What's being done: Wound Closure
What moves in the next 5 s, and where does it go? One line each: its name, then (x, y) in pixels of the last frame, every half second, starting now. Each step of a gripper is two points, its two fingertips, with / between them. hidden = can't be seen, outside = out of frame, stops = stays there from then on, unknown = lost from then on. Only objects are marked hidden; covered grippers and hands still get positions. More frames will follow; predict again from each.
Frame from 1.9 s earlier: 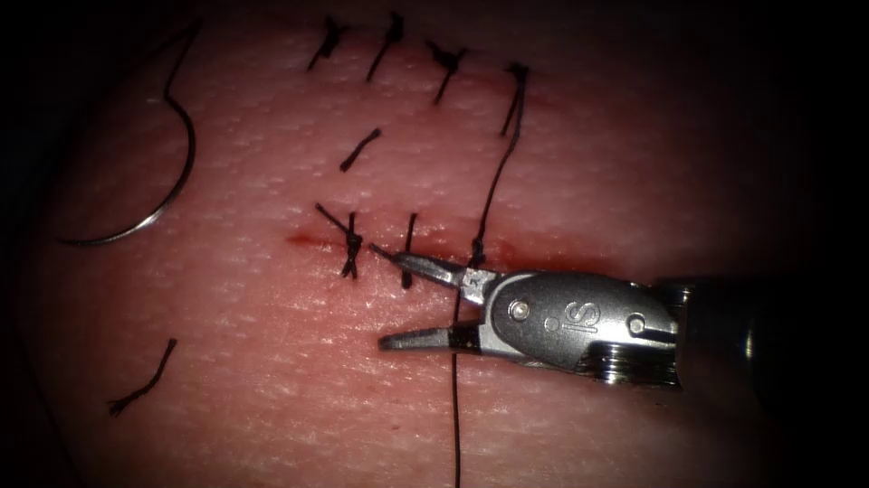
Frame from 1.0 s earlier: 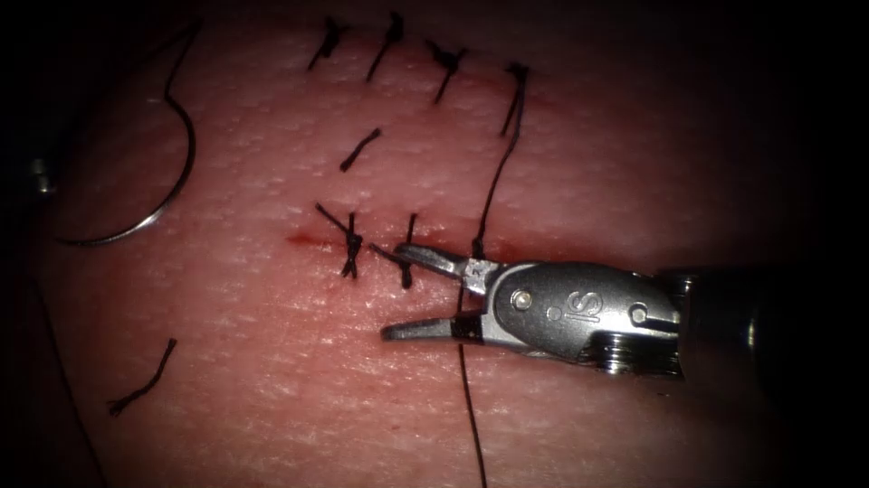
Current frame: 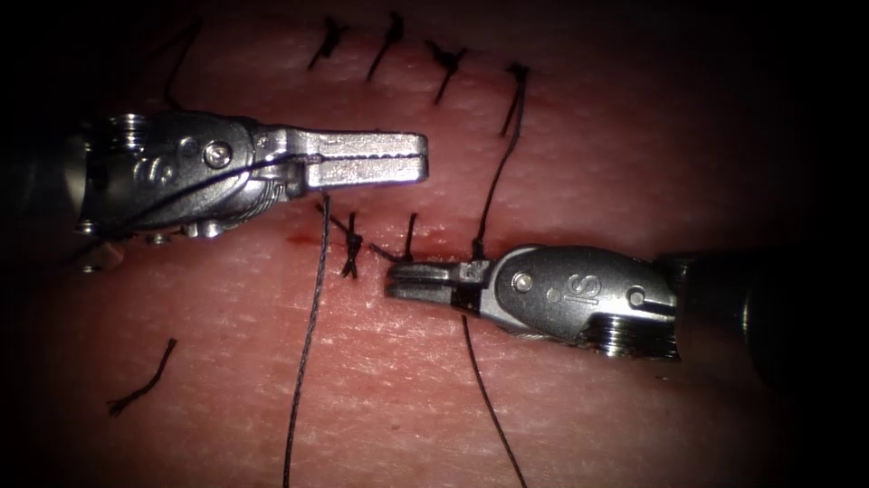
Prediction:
black suture thread: (407, 325) (407, 323) (414, 319) (418, 320) (429, 324) (462, 318) (466, 317) (489, 320) (494, 319) (494, 302) (488, 279)
left gripper: (425, 145)/(425, 168) (578, 107)/(578, 130) (584, 140)/(582, 160) (506, 181)/(505, 198) (456, 255)/(455, 273) (435, 331)/(433, 350) (429, 424)/(426, 443) (414, 486)/(410, 486) (451, 470)/(447, 486) (506, 415)/(503, 437) (525, 336)/(523, 357)
right gripper: (387, 272)/(386, 290) (344, 298)/(341, 316) (276, 313)/(273, 331) (317, 294)/(313, 312) (411, 237)/(404, 253) (417, 218)/(408, 235) (436, 214)/(426, 230) (466, 194)/(458, 206) (537, 169)/(478, 202) (557, 115)/(490, 143) (553, 99)/(489, 123)

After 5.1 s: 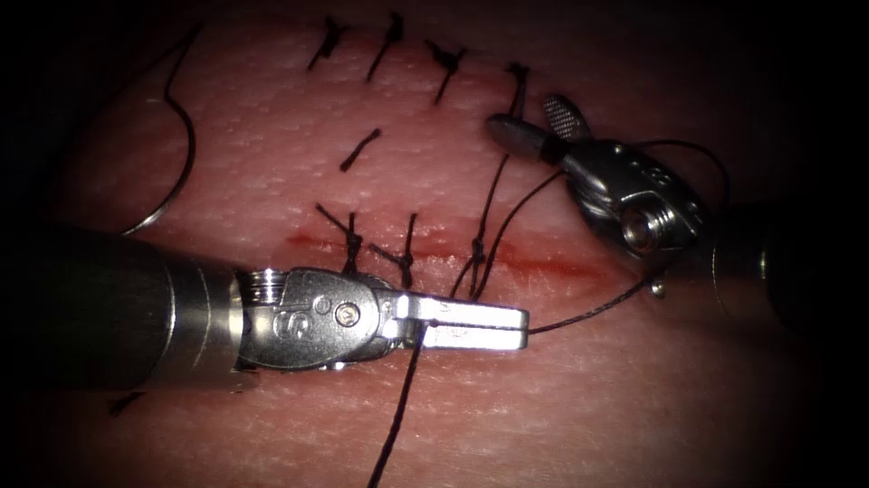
black suture thread: (486, 274) (477, 269) (463, 264) (458, 264) (453, 264) (445, 264) (421, 248) (428, 229) (465, 226) (478, 225) (480, 221)
curved metal suture needle: (149, 195) (149, 195) (149, 195) (149, 195) (149, 195) (149, 195) (149, 195) (149, 195) (148, 197) (106, 205) hidden
left gripper: (527, 320)/(525, 340) (520, 322)/(519, 343) (510, 335)/(509, 356) (502, 335)/(501, 355) (488, 314)/(487, 333) (426, 206)/(425, 225) (418, 82)/(419, 100) outside outside outside outside
right gripper: (551, 98)/(489, 122) (541, 97)/(478, 122) (524, 96)/(459, 120) (515, 94)/(462, 117) (483, 101)/(475, 111) (480, 119)/(472, 128) (474, 152)/(465, 162) (457, 219)/(448, 231) (446, 277)/(437, 290) (445, 317)/(436, 329) (445, 336)/(436, 348)

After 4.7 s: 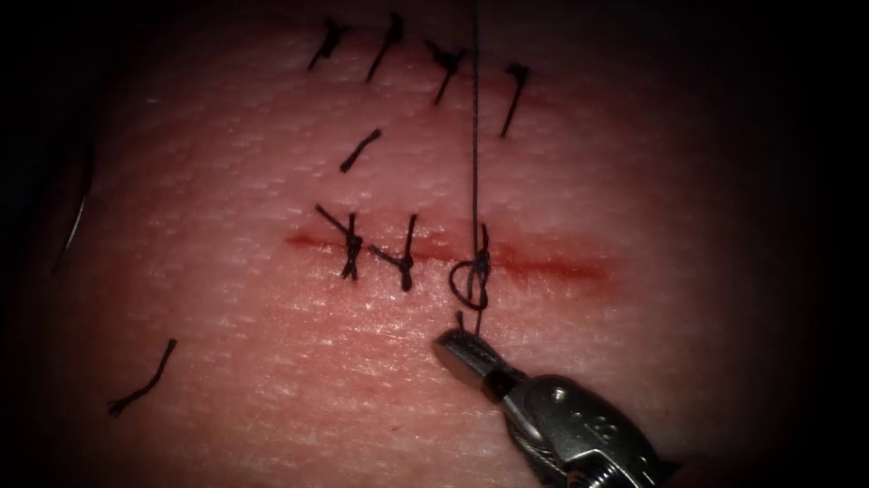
black suture thread: (477, 224) (481, 219) (481, 218) (479, 223) (478, 228) (479, 227) (477, 224) (474, 221) (454, 203) (424, 175) (393, 148)
right gripper: (445, 332)/(436, 344) (445, 338)/(436, 350) (447, 356)/(437, 368) (450, 377)/(440, 390) (452, 393)/(443, 406) (451, 394)/(442, 406) (452, 388)/(442, 400) (451, 388)/(442, 400) (447, 388)/(438, 400) (444, 385)/(434, 398) (441, 383)/(431, 396)

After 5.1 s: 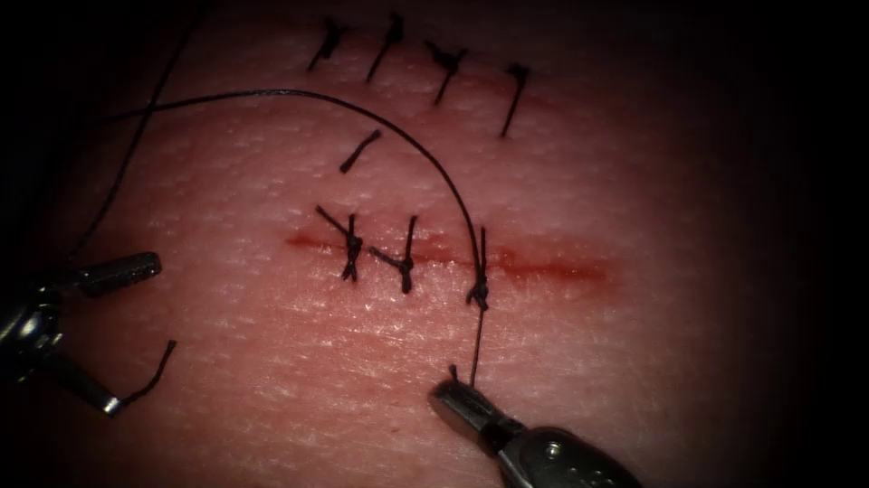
black suture thread: (387, 142) (333, 156) (319, 176) (319, 163) (351, 143) (382, 124) (406, 112) (401, 127) (396, 137) (394, 138) (388, 134)
left gripper: (157, 262)/(117, 408) (331, 180)/(322, 357) (492, 167)/(502, 308) (519, 167)/(528, 221) (519, 146)/(525, 186) (519, 126)/(521, 150) (520, 112)/(520, 124) (528, 121)/(528, 133) (523, 127)/(522, 140) (515, 127)/(515, 140) (509, 120)/(508, 133)
right gripper: (440, 382)/(430, 396) (440, 382)/(430, 396) (439, 384)/(429, 397) (436, 384)/(426, 397) (442, 346)/(433, 359) (448, 308)/(439, 321) (449, 294)/(439, 306) (432, 351)/(423, 363) (425, 376)/(415, 388) (423, 389)/(414, 401) (425, 391)/(415, 404)

